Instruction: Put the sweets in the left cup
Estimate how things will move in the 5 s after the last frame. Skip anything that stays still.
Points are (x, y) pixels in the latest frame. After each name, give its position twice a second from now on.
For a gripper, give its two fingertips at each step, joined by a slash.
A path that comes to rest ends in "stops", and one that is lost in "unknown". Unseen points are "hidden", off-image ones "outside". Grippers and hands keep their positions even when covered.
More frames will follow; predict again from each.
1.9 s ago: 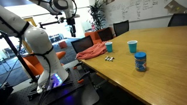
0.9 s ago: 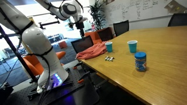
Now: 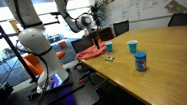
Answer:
wrapped sweet: (107, 58) (107, 58) (107, 58) (107, 58) (107, 58) (107, 58) (108, 58) (108, 55) (108, 44) (107, 40) (108, 42)
gripper: (99, 49)/(99, 47) (99, 49)/(99, 46) (101, 53)/(102, 49) (104, 55)/(104, 51) (105, 57)/(106, 53) (106, 60)/(107, 56) (108, 59)/(108, 58) (108, 57)/(109, 55) (107, 45)/(107, 44) (109, 40)/(109, 38) (108, 42)/(108, 41)

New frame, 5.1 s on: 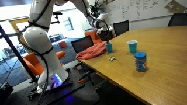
wrapped sweet: (113, 58) (113, 58) (113, 58) (113, 58) (113, 58) (113, 58) (113, 58) (114, 58) (113, 51) (110, 39) (107, 36)
gripper: (108, 43)/(108, 42) (108, 42)/(109, 39) (105, 41)/(106, 37) (104, 49)/(106, 46) (107, 57)/(108, 53) (109, 59)/(111, 55) (111, 60)/(113, 56) (112, 59)/(113, 58) (113, 55)/(113, 54) (109, 40)/(110, 40) (106, 36)/(106, 36)

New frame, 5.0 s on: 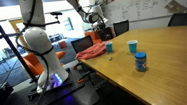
wrapped sweet: (107, 36) (108, 39) hidden hidden hidden hidden hidden hidden hidden hidden hidden
gripper: (106, 36)/(106, 36) (107, 40)/(107, 40) (107, 42)/(107, 40) (106, 40)/(106, 37) (103, 42)/(104, 38) (106, 52)/(108, 47) (107, 58)/(107, 53) (108, 57)/(107, 53) (111, 59)/(108, 56) (113, 59)/(109, 56) (114, 59)/(109, 57)

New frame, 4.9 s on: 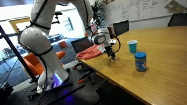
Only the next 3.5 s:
wrapped sweet: (110, 59) (110, 59) (110, 59) (111, 55) (110, 42) (109, 39) (109, 43) hidden
gripper: (114, 59)/(109, 56) (113, 59)/(111, 58) (112, 58)/(112, 58) (113, 54)/(113, 54) (113, 40)/(113, 40) (111, 37)/(111, 37) (111, 38)/(110, 38) (112, 36)/(110, 35)

